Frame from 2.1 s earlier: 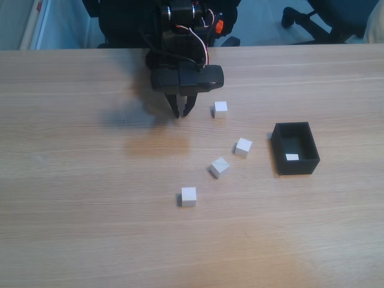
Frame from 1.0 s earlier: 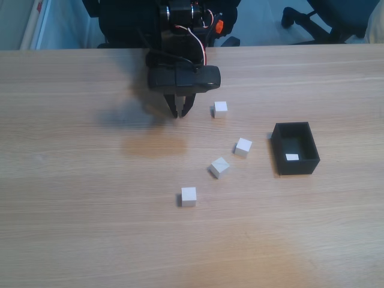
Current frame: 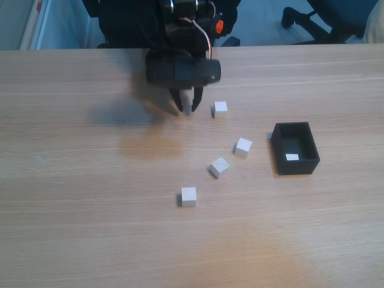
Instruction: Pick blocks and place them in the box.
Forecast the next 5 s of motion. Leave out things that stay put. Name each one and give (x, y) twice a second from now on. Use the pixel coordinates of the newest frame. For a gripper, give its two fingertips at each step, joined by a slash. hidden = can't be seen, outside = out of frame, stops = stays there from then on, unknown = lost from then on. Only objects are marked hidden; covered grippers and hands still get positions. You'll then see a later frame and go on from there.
white cube: (220, 110) (220, 110) (220, 110) (220, 110) hidden hidden hidden (211, 113) (251, 99) (288, 119) (298, 149)
gripper: (182, 108)/(187, 108) (189, 92)/(206, 93) (200, 94)/(218, 97) (208, 99)/(227, 102) (212, 106)/(230, 108) (207, 109)/(219, 111) (207, 110)/(219, 112) (209, 113)/(215, 114) (246, 108)/(252, 108) (282, 121)/(289, 119) (285, 126)/(296, 123)

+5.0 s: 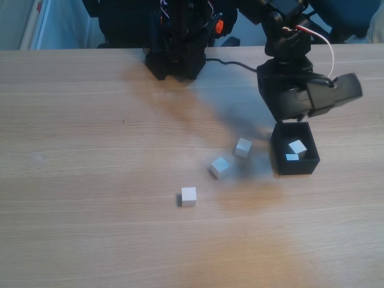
white cube: (243, 148) (243, 148) (243, 148) (243, 148) hidden hidden hidden (300, 124) (303, 154) (303, 156) (302, 157)
gripper: (285, 126)/(296, 123) (233, 122)/(244, 120) (234, 134)/(248, 136) (235, 140)/(251, 144) (238, 147)/(254, 151) (238, 149)/(244, 151) (266, 138)/(273, 138) (293, 120)/(302, 118) (284, 125)/(292, 124) (219, 138)/(233, 136) (218, 150)/(234, 146)

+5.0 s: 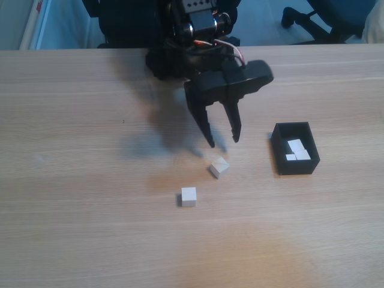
white cube: (220, 167) (220, 167) (220, 168) (219, 169) (244, 155) (270, 142) (290, 132) (289, 135) (287, 138) stops
gripper: (218, 150)/(234, 146) (213, 162)/(231, 158) (210, 169)/(228, 166) (211, 176)/(226, 172) (215, 171)/(222, 169) (274, 140)/(280, 137) (288, 136)/(295, 133) (275, 131)/(288, 128) (217, 149)/(223, 149) (191, 175)/(208, 175) (181, 194)/(198, 194)

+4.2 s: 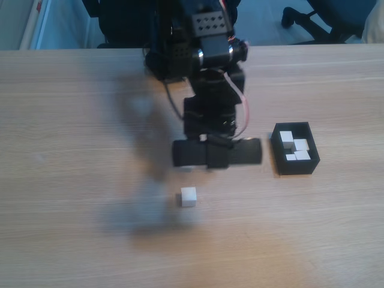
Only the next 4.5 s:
white cube: (188, 197) (188, 197) (187, 197) (187, 197) (196, 190) (253, 149) (299, 122) (301, 140) stops
gripper: (207, 162)/(220, 162) (185, 186)/(202, 186) (182, 198)/(199, 197) (182, 203)/(193, 203) (190, 197)/(198, 196) (258, 148)/(265, 146) (297, 127)/(303, 123) (292, 140)/(303, 134) (258, 128)/(258, 128) (218, 128)/(218, 128)

